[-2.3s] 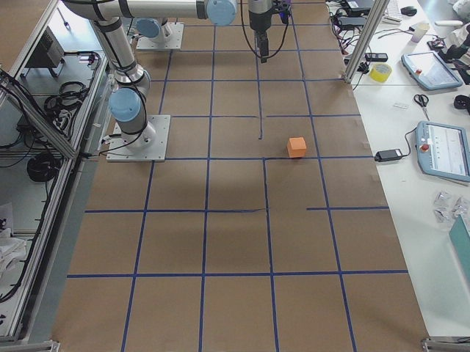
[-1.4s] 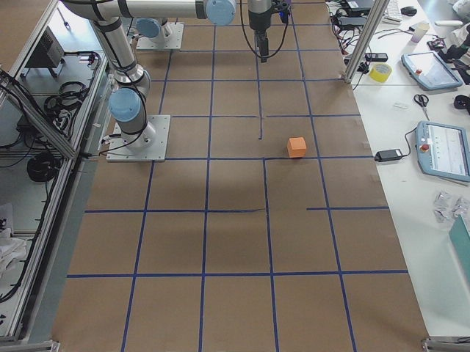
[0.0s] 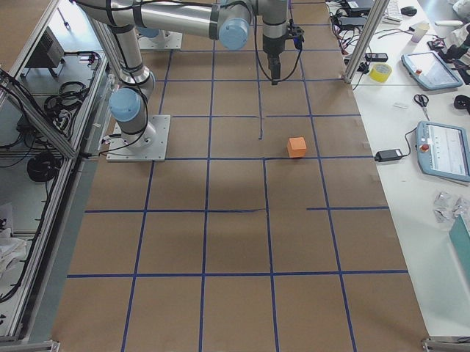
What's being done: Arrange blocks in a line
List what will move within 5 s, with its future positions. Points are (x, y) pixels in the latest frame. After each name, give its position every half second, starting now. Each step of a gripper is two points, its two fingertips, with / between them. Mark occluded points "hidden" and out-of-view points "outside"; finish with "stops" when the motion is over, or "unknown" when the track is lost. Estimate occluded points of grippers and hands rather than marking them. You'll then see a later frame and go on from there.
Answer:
orange block: (297, 147) (297, 147) (297, 147) (297, 147) (296, 144) (293, 121) (289, 98) (286, 77) (279, 74) (273, 70) (272, 70)
robot's right gripper: (271, 69)/(274, 84) (289, 99)/(292, 115) (301, 124)/(305, 140) (301, 135)/(305, 151) (298, 138)/(302, 154) (297, 140)/(299, 152) (298, 111)/(300, 121) (287, 72)/(287, 81) (277, 63)/(276, 71) stops

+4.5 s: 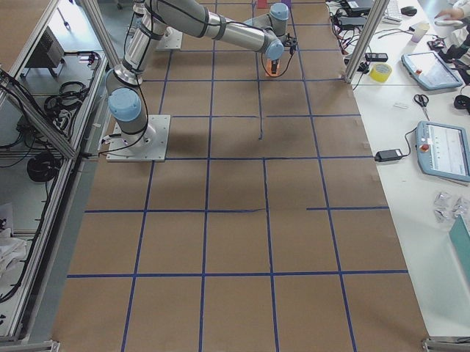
robot's left gripper: outside outside outside outside (274, 6)/(277, 16) (282, 36)/(282, 46) (280, 54)/(278, 65) (277, 61)/(273, 71) (276, 65)/(273, 73) (283, 49)/(283, 56) (287, 11)/(289, 17)
robot's right gripper: (275, 65)/(274, 73) (276, 62)/(275, 73) (277, 51)/(275, 63) (270, 45)/(270, 58) (266, 53)/(270, 67) (271, 65)/(283, 74) (278, 77)/(293, 84) (279, 83)/(294, 91) (276, 75)/(287, 86) (270, 57)/(275, 70) (264, 47)/(267, 62)

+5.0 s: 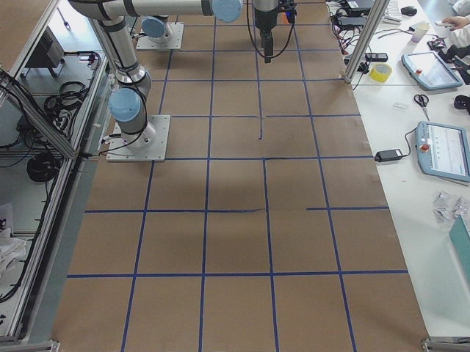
robot's left gripper: (287, 14)/(289, 20) outside outside outside outside outside outside outside outside stops
robot's right gripper: (265, 48)/(268, 62) (254, 44)/(255, 60) (251, 46)/(250, 62) stops

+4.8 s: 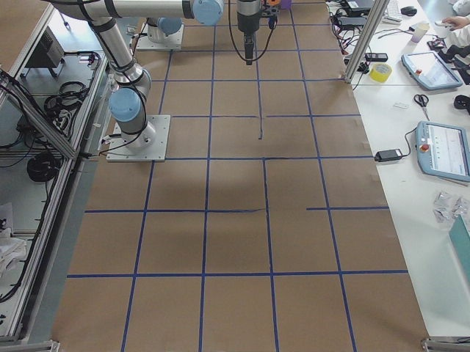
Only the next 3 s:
robot's left gripper: outside/(273, 1) outside/(273, 3) outside/(274, 4) outside/(275, 0) outside outside outside

